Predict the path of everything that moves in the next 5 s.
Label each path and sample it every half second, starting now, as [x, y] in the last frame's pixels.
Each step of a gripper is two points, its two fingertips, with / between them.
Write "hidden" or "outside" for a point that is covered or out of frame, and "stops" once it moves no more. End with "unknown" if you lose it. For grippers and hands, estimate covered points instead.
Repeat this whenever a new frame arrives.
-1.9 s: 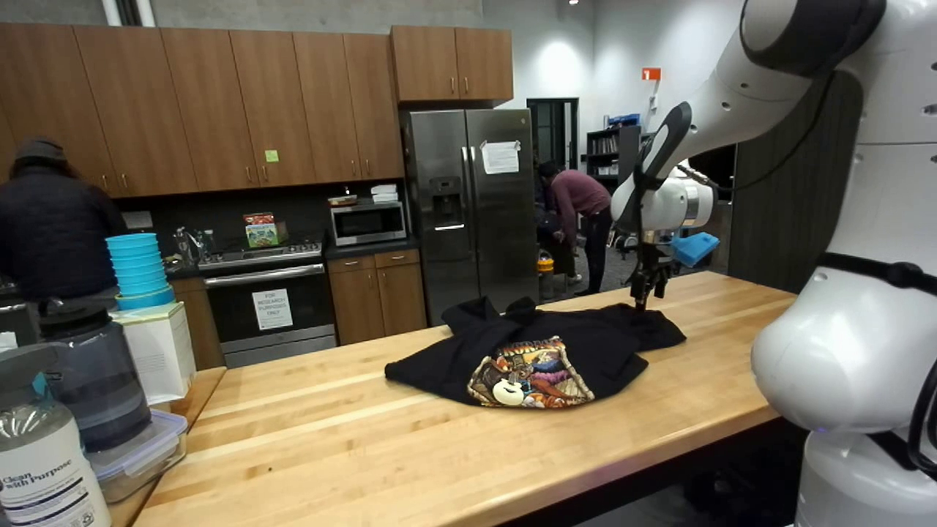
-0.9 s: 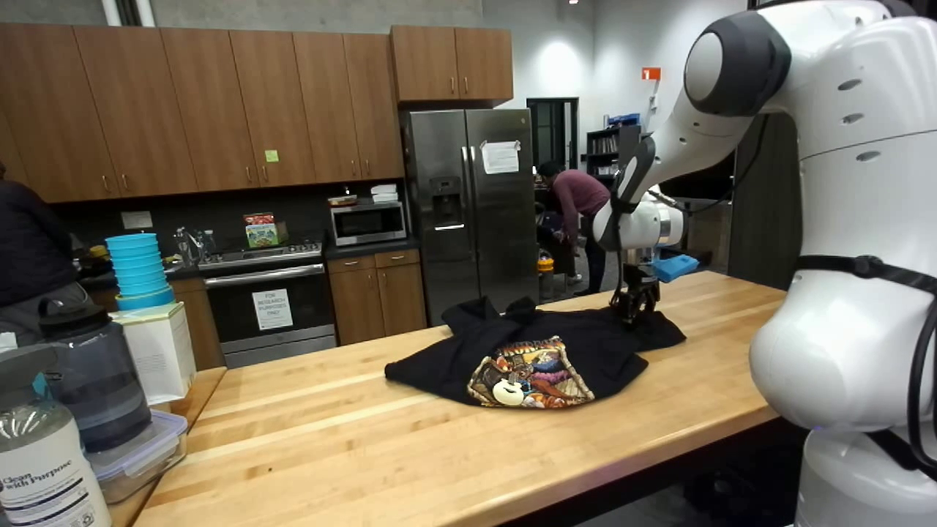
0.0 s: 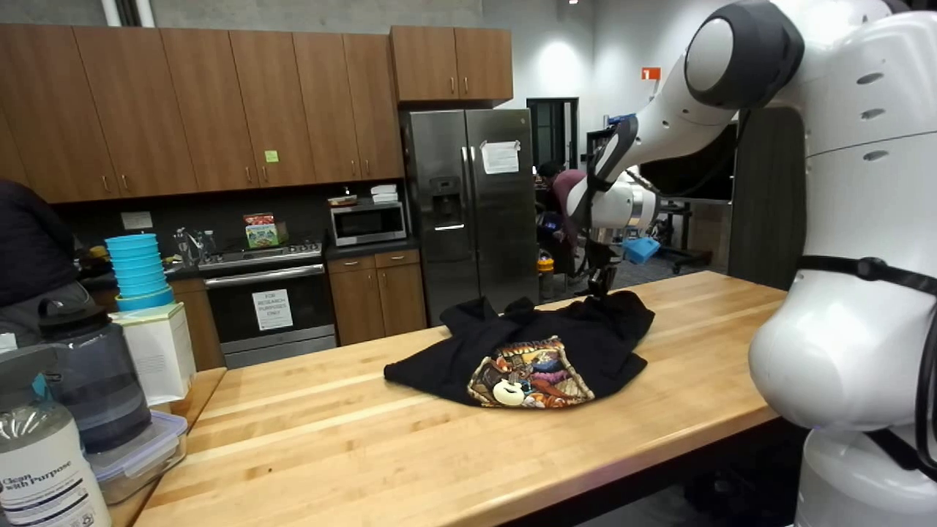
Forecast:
black hoodie with colorful print: [527, 350] [527, 344] [512, 349] [493, 356] [486, 361] stops
gripper: [600, 307]/[597, 309] [553, 287]/[552, 288] [498, 266]/[498, 267] [434, 289]/[435, 290] [417, 330]/[418, 331] [405, 355]/[414, 368] [383, 342]/[403, 369] [363, 300]/[384, 331] [379, 245]/[396, 277] [404, 243]/[415, 274] [429, 275]/[438, 305]

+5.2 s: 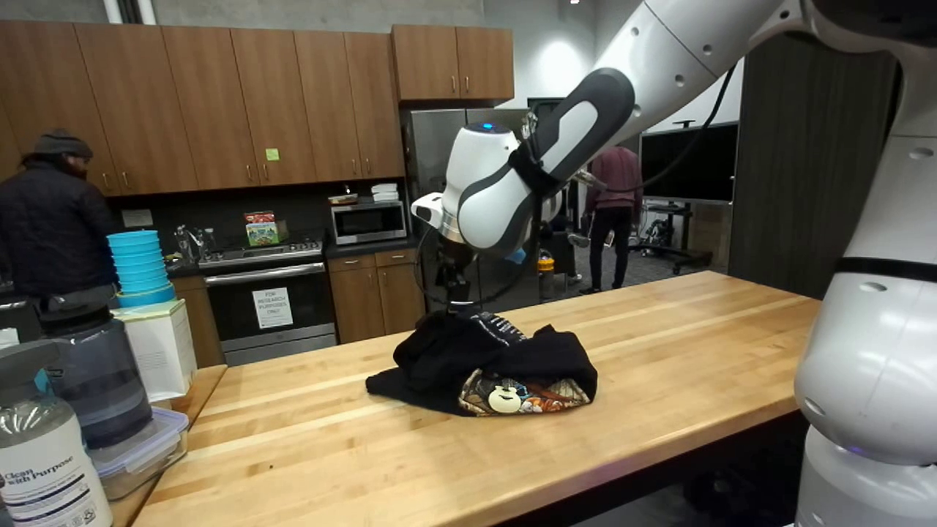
black hoodie with colorful print: [485, 366] [485, 366] [485, 366] [473, 368] [453, 372] [433, 375] [418, 378] [405, 380] stops
gripper: [439, 287]/[448, 318] [461, 308]/[470, 339] [479, 337]/[487, 364] [479, 358]/[486, 380] [466, 375]/[474, 392] [433, 375]/[450, 391] [393, 382]/[420, 396] [354, 333]/[384, 353] [330, 296]/[356, 326] [332, 315]/[341, 354] [378, 292]/[373, 329]

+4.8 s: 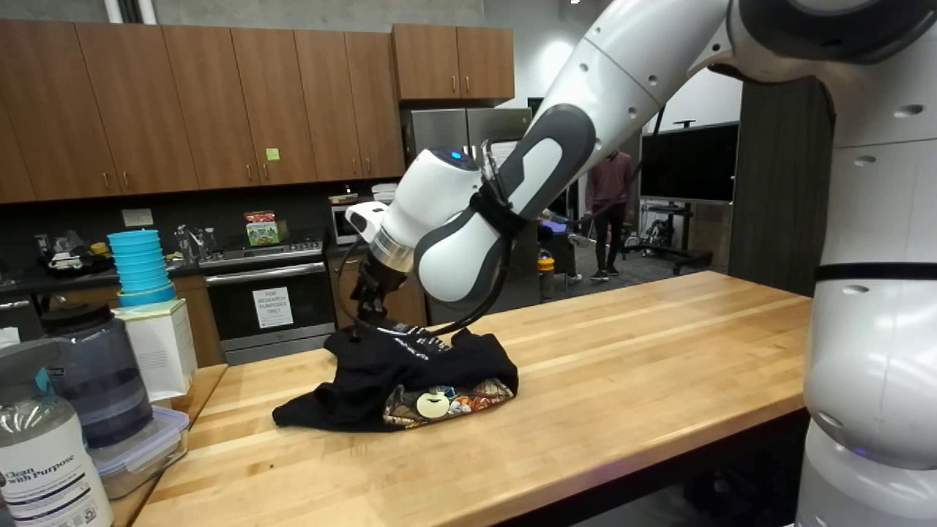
gripper: [354, 301]/[352, 340] [412, 293]/[401, 327] [444, 315]/[430, 348] [469, 322]/[451, 354] [501, 314]/[479, 344] [499, 312]/[476, 338] [462, 335]/[438, 356] [471, 332]/[445, 350] [482, 334]/[455, 352] [484, 341]/[456, 360] [484, 343]/[456, 362]

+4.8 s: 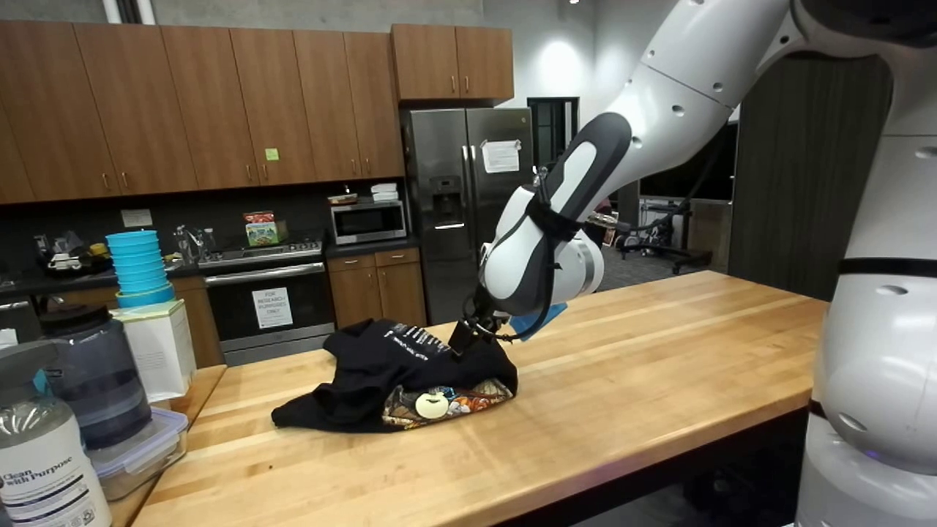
gripper: [484, 343]/[456, 362] [478, 330]/[448, 346] [497, 310]/[462, 313] [521, 325]/[484, 325] [495, 339]/[455, 333] [507, 336]/[468, 325] [508, 346]/[469, 336] [508, 355]/[470, 346] [503, 361]/[465, 351] [493, 363]/[467, 357] [467, 352]/[463, 351]

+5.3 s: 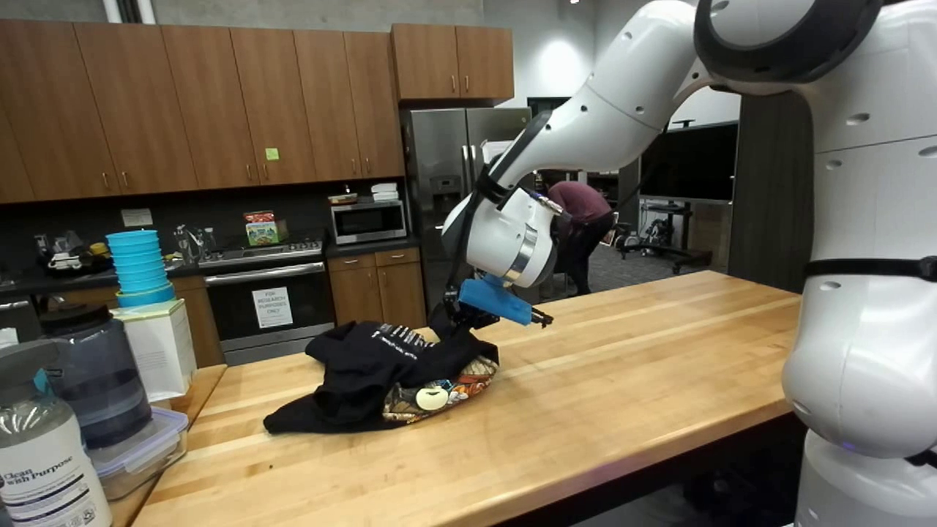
black hoodie with colorful print: [388, 376] [383, 367] [378, 366] [416, 358] [451, 349] [468, 341] [451, 345] [425, 366] [419, 382] [420, 389] [423, 389]
gripper: [455, 337]/[453, 337] [429, 299]/[426, 298] [414, 283]/[411, 282] [451, 277]/[449, 276] [488, 267]/[486, 266] [497, 263]/[495, 262] [454, 273]/[451, 272] [407, 305]/[404, 305] [396, 336]/[392, 338] [402, 365]/[378, 381] [423, 386]/[383, 423]

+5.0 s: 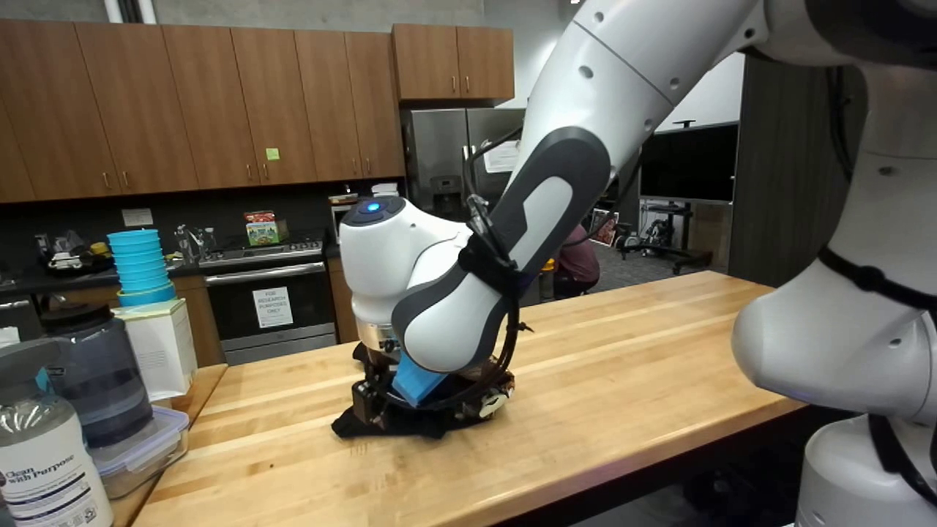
gripper: [423, 386]/[383, 423] [403, 408]/[363, 451] [366, 385]/[321, 426] [339, 319]/[287, 348] [372, 280]/[323, 298] [401, 294]/[354, 311] [424, 322]/[380, 337] [435, 344]/[392, 357] [438, 355]/[395, 369] [447, 356]/[406, 368] [464, 357]/[424, 368]

